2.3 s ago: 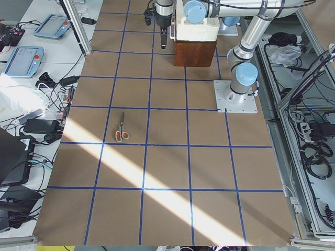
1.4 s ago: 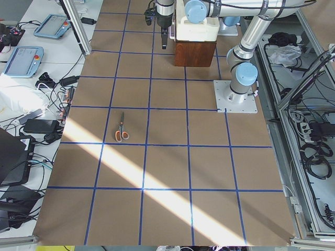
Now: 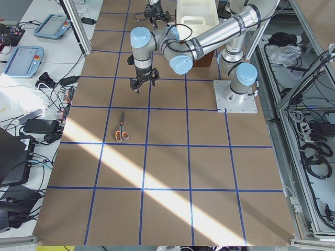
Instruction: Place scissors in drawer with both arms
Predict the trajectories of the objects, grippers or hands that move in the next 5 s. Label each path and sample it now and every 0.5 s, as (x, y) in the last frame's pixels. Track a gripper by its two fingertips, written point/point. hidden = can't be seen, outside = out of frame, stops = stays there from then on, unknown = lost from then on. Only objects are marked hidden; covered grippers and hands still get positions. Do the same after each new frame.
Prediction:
orange-handled scissors: (122, 129) (122, 129) (122, 129) (122, 129) (122, 129) (122, 129) (121, 128) (121, 127) (119, 118) (120, 108) (125, 98)
robot's left gripper: (139, 92)/(153, 86) (132, 106)/(147, 102) (121, 114)/(137, 113) (118, 121)/(133, 121) (116, 125)/(130, 125) (116, 127)/(129, 127) (119, 128)/(128, 128) (119, 126)/(125, 127) (117, 120)/(123, 121) (120, 107)/(126, 107) (124, 97)/(130, 97)
robot's right gripper: (169, 29)/(158, 30) (170, 27)/(159, 31) (173, 29)/(163, 33) (175, 30)/(165, 35) (173, 32)/(163, 36) (169, 36)/(163, 39) (166, 34)/(155, 37) (167, 30)/(156, 35) (171, 29)/(160, 34) (172, 31)/(162, 36) (171, 32)/(161, 37)

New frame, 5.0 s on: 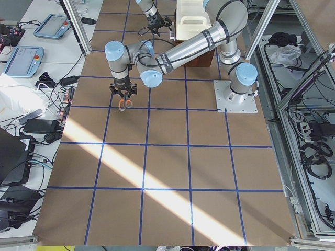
orange-handled scissors: (125, 98) (126, 95) (128, 92) (130, 90) (130, 90) (130, 90) (131, 84) (133, 75) (136, 66) (144, 53) (153, 40)
wooden drawer with white handle: (187, 35) (185, 35) (183, 35) (181, 35) (174, 35) (168, 35) (165, 35) stops
robot's left gripper: (124, 97)/(130, 97) (128, 92)/(134, 91) (129, 91)/(135, 90) (129, 91)/(135, 90) (129, 91)/(135, 90) (129, 91)/(135, 90) (130, 90)/(136, 89) (129, 82)/(135, 82) (132, 66)/(138, 65) (140, 46)/(146, 45) (151, 35)/(156, 35)
robot's right gripper: (171, 32)/(161, 37) (169, 34)/(160, 38) (170, 33)/(160, 38) (167, 34)/(158, 38) (161, 36)/(154, 38) (153, 35)/(147, 37) (149, 36)/(142, 38) (148, 32)/(138, 34) (148, 16)/(136, 14) outside outside

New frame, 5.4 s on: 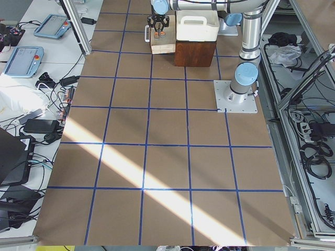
orange-handled scissors: (159, 30) (163, 34) (164, 35) (164, 37) stops
robot's left gripper: (157, 33)/(162, 32) (161, 35)/(166, 35) (161, 37)/(166, 37) (161, 38)/(166, 38) (158, 33)/(169, 32) (151, 25)/(164, 22) (148, 23)/(157, 15) (149, 33)/(152, 22) (151, 45)/(151, 34) (155, 48)/(155, 37) (156, 49)/(155, 38)

